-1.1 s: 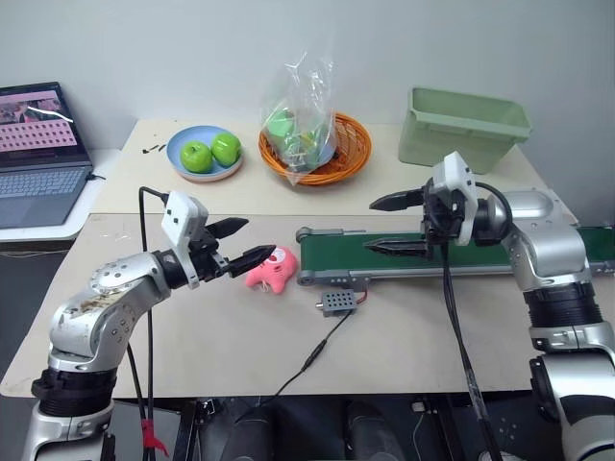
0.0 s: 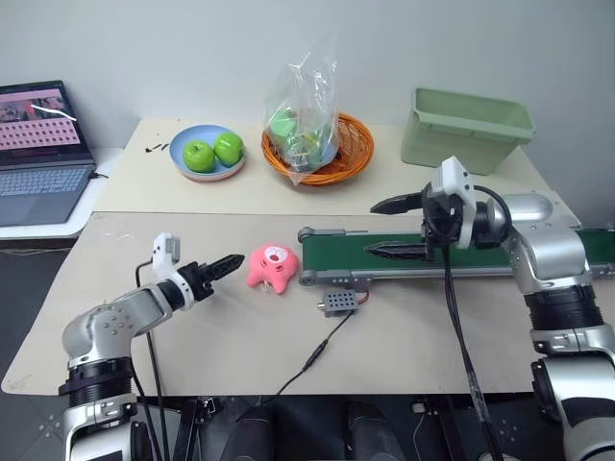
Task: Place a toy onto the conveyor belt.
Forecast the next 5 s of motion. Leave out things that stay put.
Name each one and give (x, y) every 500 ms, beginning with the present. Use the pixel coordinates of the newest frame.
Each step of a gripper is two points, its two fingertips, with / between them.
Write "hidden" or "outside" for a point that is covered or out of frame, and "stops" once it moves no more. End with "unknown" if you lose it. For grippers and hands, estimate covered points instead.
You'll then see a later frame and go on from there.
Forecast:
pink starfish plush toy: (272, 268) (272, 268) (271, 267) (270, 265) (270, 252) (291, 214) (335, 240) (348, 242) (387, 240) (442, 240) (495, 239)
left gripper: (240, 255)/(245, 257) (271, 233)/(297, 258) (276, 245)/(300, 268) (272, 250)/(290, 265) (272, 240)/(281, 247) (290, 207)/(300, 216) (336, 229)/(342, 249) (344, 211)/(352, 246) (329, 199)/(349, 233) (287, 212)/(310, 243) (255, 222)/(279, 252)
right gripper: (370, 210)/(364, 249) (375, 213)/(367, 252) (381, 216)/(372, 254) (382, 217)/(374, 254) (383, 217)/(374, 253) (385, 215)/(376, 253) (393, 215)/(381, 253) (399, 213)/(386, 253) (395, 208)/(384, 248) (387, 201)/(376, 241) (379, 195)/(370, 235)

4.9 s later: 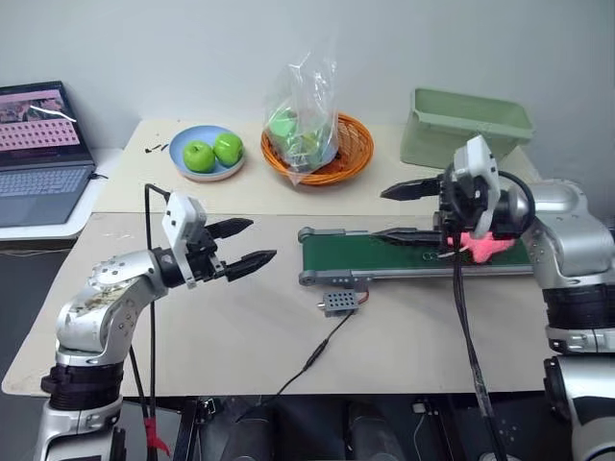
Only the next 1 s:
pink starfish plush toy: (485, 239) (532, 238) (580, 237)

